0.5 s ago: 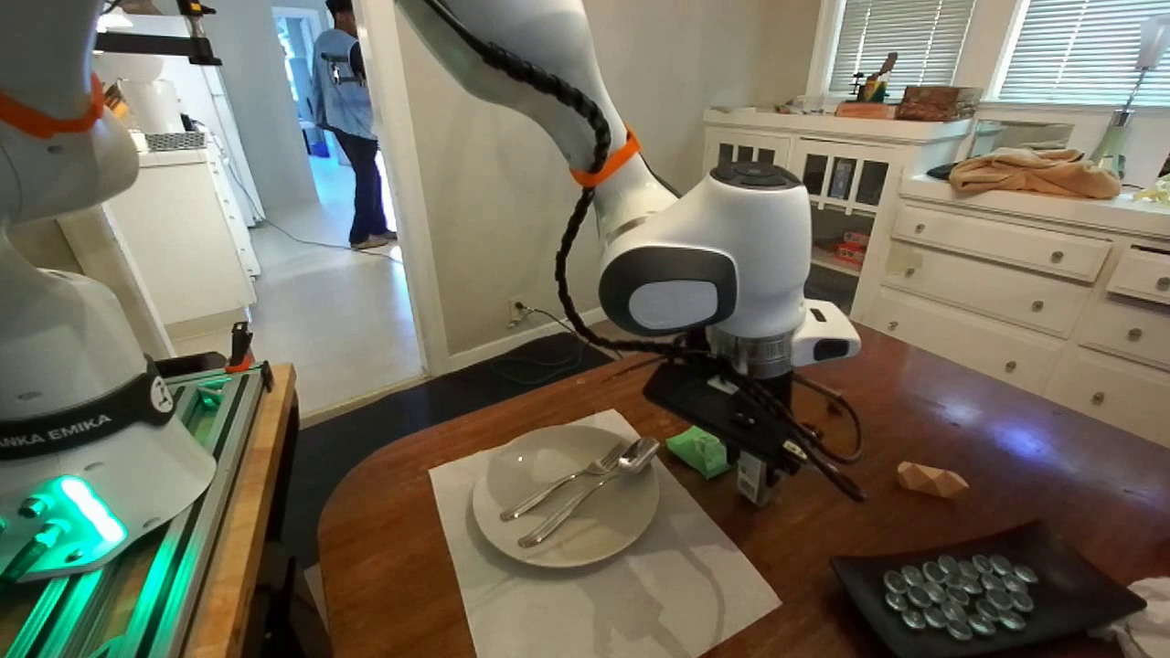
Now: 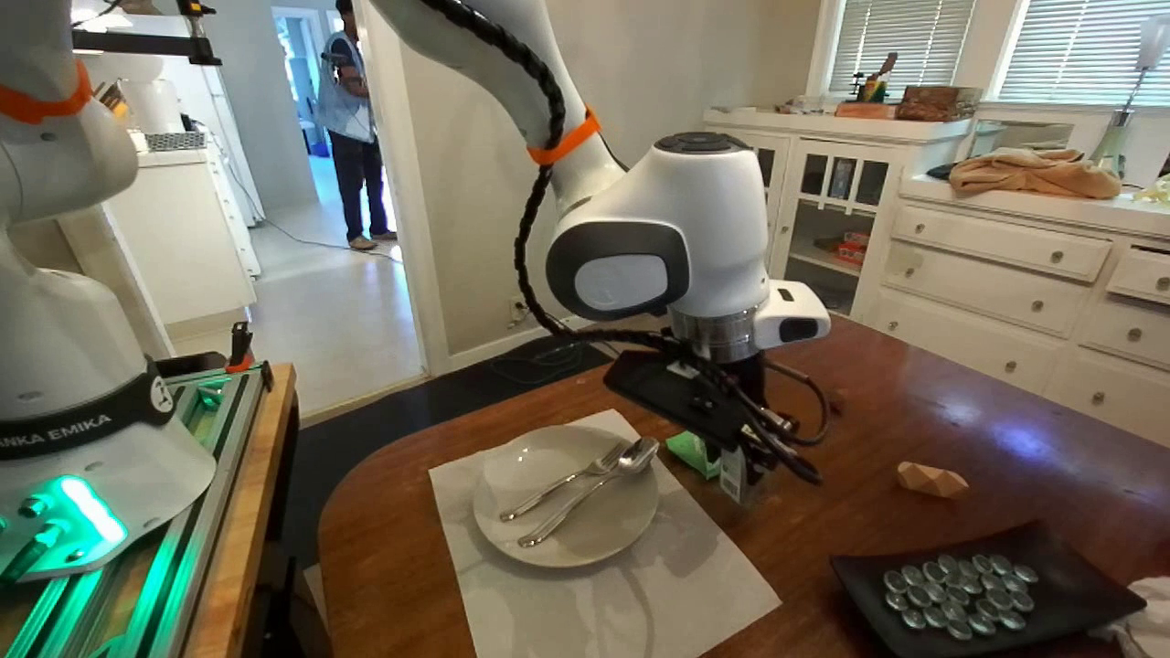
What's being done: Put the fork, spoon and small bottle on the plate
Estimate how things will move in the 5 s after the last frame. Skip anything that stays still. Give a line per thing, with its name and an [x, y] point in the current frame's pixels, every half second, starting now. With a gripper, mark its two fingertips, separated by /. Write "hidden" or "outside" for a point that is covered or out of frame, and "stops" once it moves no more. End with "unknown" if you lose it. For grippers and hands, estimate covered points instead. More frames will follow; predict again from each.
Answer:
small glass bottle: [744, 466] [691, 459] [637, 452] [594, 449] [580, 466] [583, 502] [599, 509] [611, 494] [614, 480] stops
gripper: [752, 479]/[717, 461] [719, 469]/[685, 448] [639, 469]/[609, 444] [599, 463]/[570, 436] [587, 481]/[557, 454] [589, 516]/[555, 491] [610, 522]/[575, 502] [622, 507]/[585, 493] [624, 486]/[588, 478] [632, 483]/[566, 468] [659, 490]/[588, 475]

